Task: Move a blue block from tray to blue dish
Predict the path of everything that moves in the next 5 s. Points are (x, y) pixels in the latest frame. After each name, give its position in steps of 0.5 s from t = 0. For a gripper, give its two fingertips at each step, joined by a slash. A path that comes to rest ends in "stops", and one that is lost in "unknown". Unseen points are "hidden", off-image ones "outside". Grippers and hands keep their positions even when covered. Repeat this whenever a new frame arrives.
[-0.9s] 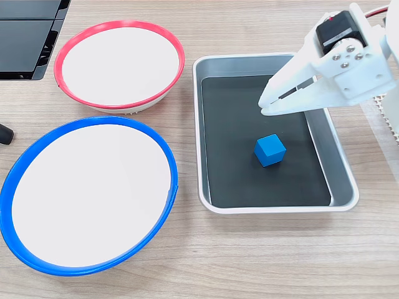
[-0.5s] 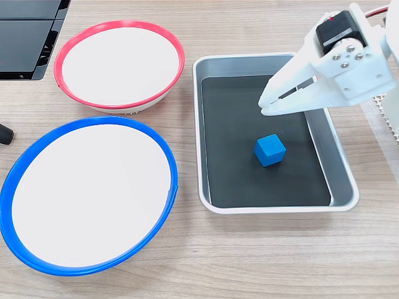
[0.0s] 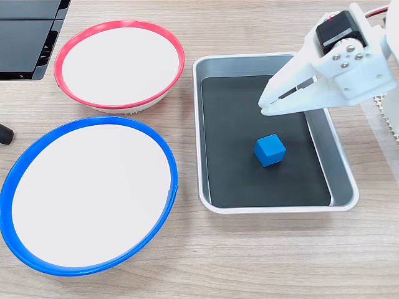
blue block: (270, 150) (270, 150) (270, 150) (270, 150) (265, 147) (217, 140) (112, 160) (98, 177) (84, 195) (72, 209) (72, 209)
white robot gripper: (260, 105)/(262, 112) (259, 105)/(262, 113) (264, 87)/(270, 111) (261, 109)/(285, 146) (255, 133)/(274, 164) (216, 128)/(222, 159) (122, 143)/(122, 175) (166, 123)/(166, 146) (209, 103)/(210, 117) (245, 88)/(247, 95) (252, 94)/(254, 101)

